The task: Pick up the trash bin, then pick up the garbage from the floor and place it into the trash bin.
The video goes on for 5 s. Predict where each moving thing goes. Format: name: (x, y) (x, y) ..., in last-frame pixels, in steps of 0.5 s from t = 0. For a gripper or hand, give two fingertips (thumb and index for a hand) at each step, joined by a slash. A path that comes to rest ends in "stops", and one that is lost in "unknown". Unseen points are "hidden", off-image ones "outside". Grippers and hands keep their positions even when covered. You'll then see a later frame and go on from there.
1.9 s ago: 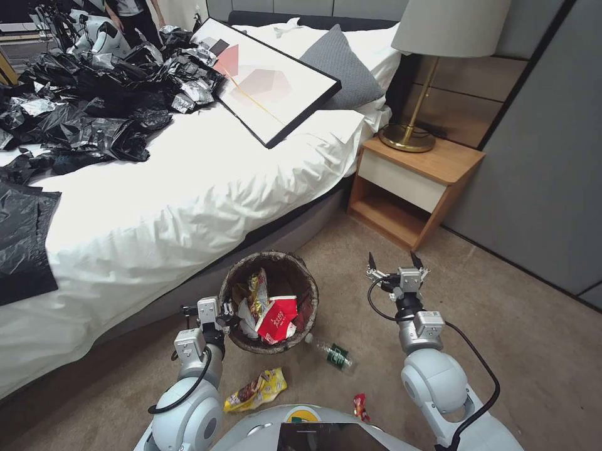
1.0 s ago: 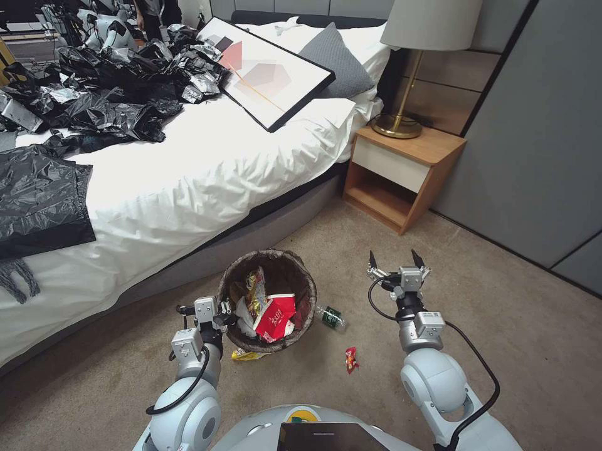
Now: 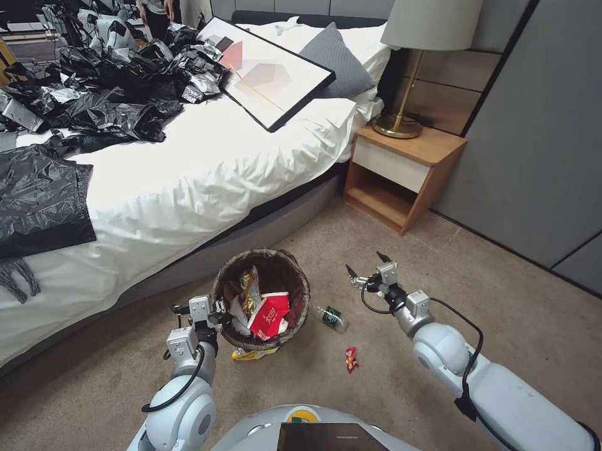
round brown trash bin: (261, 300) (259, 299) (257, 298) (255, 297) (254, 295) (254, 293) (253, 292) (252, 290) (254, 291) (258, 295) (262, 300)
clear plastic bottle with green label: (327, 317) (327, 317) (327, 317) (327, 317) (328, 314) (328, 308) (327, 303) (327, 298) (333, 280) (349, 241) (364, 202)
robot's right gripper: (396, 246)/(361, 253) (366, 254)/(340, 269) (348, 271)/(327, 291) (338, 290)/(320, 311) (344, 297)/(328, 317) (346, 297)/(329, 316) (338, 293)/(322, 312) (330, 293)/(320, 304) (330, 290)/(324, 297) (340, 269)/(332, 274) (371, 208)/(359, 212)

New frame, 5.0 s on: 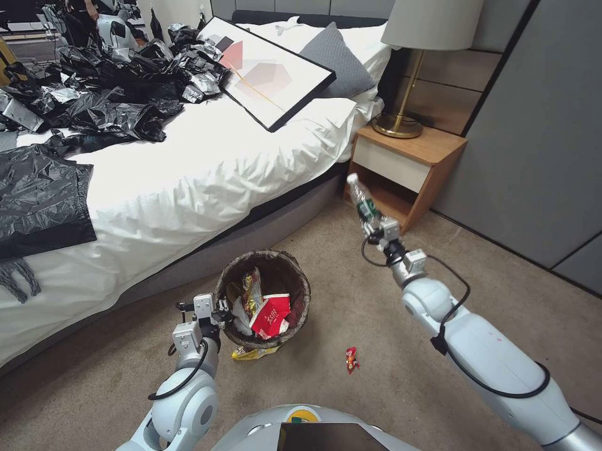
clear plastic bottle with green label: (364, 202) (337, 164) (279, 218) (265, 256) (267, 266) (266, 294) (258, 289) (257, 288) (255, 287) (252, 287) (250, 286)
bystander's hand: outside outside outside (25, 20)/(23, 27) (12, 42)/(11, 50) outside outside outside outside outside outside
robot's right gripper: (371, 208)/(359, 212) (367, 175)/(353, 179) (298, 207)/(285, 215) (274, 258)/(263, 267) (274, 268)/(263, 278) (285, 261)/(258, 286) (285, 255)/(256, 281) (341, 192)/(303, 212) (427, 183)/(382, 192) (433, 239)/(390, 246) (413, 267)/(373, 274)

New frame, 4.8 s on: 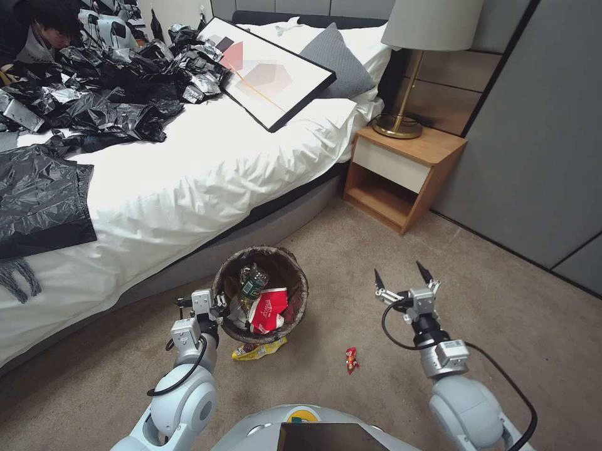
robot's right gripper: (416, 262)/(376, 269) (405, 276)/(368, 283) (383, 299)/(351, 306) (371, 314)/(340, 320) (369, 327)/(339, 332) (368, 349)/(338, 352) (368, 353)/(339, 356) (368, 353)/(339, 356) (362, 357)/(335, 360) (362, 358)/(338, 361) (355, 363)/(342, 364)

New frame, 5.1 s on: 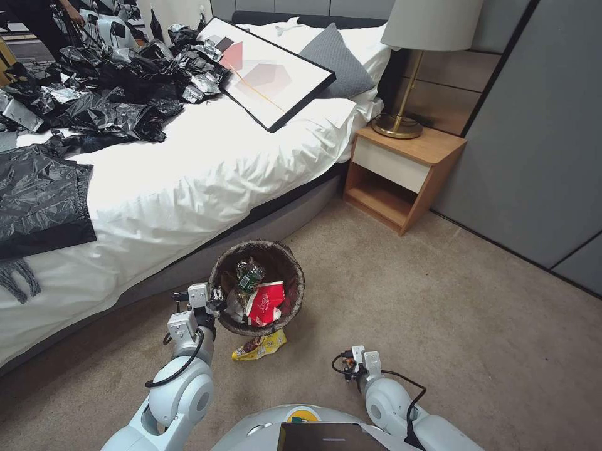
round brown trash bin: (257, 288) (257, 287) (259, 288) (261, 290) (264, 294) (267, 296) (269, 295) (268, 293) stops
clear plastic bottle with green label: (247, 279) (247, 278) (249, 280) (251, 282) (255, 286) stops
small red candy wrapper: (349, 362) (346, 364) (348, 334) (363, 266) (365, 207) (332, 198) (292, 225) (282, 243) (272, 260) (262, 280) (252, 302)
robot's left gripper: (218, 278)/(220, 278) (218, 277)/(219, 276) (220, 279)/(222, 278) (222, 280)/(224, 280) (226, 283)/(228, 283) (229, 284)/(231, 284) (231, 282)/(233, 282) stops
robot's right gripper: (353, 367)/(344, 368) (345, 371)/(345, 371) (347, 335)/(346, 335) (361, 269)/(361, 269) (371, 200)/(370, 200) (335, 191)/(335, 191) (287, 227)/(287, 227) (267, 259)/(267, 259) (264, 270)/(264, 270) (268, 267)/(263, 272) (278, 264)/(255, 283)

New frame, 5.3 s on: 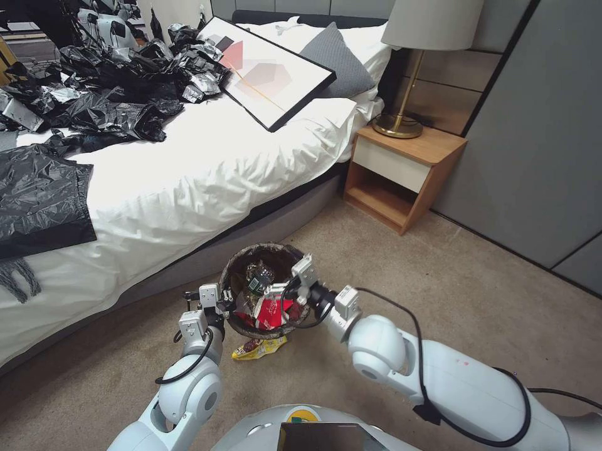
small red candy wrapper: (245, 316) (242, 315) (239, 315) (238, 315) (238, 316) (237, 315) (237, 314) stops
yellow snack bag: (260, 345) (260, 345) (260, 345) (260, 345) (260, 345) (275, 341) (298, 340) (325, 343) (334, 345) stops
bystander's hand: outside outside outside outside outside outside outside (128, 88)/(135, 91) (150, 86)/(157, 88) stops
robot's right gripper: (282, 257)/(253, 282) (349, 198)/(313, 211) (422, 212)/(380, 216) (429, 233)/(386, 237) (426, 236)/(384, 240) (423, 237)/(381, 240) (418, 236)/(377, 240) (416, 236)/(376, 240) (417, 236)/(376, 240) (416, 235)/(376, 239) (402, 230)/(365, 237)

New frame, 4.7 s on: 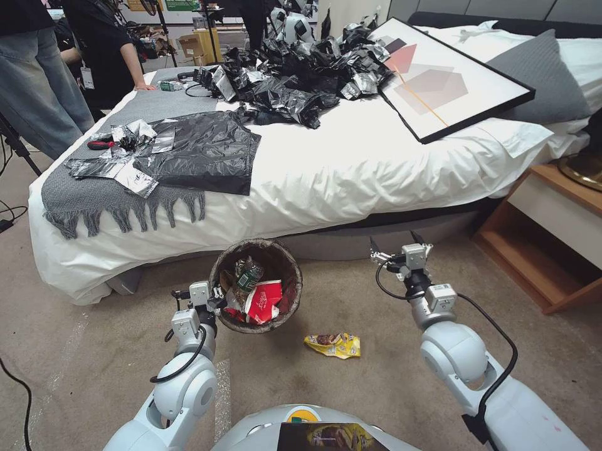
robot's right gripper: (416, 234)/(376, 237) (380, 234)/(348, 247) (367, 247)/(343, 270) (348, 280)/(332, 311) (336, 305)/(323, 338) (333, 318)/(321, 351) (329, 318)/(319, 349) (324, 321)/(314, 353) (320, 328)/(310, 360) (323, 334)/(313, 365) (331, 338)/(321, 368)

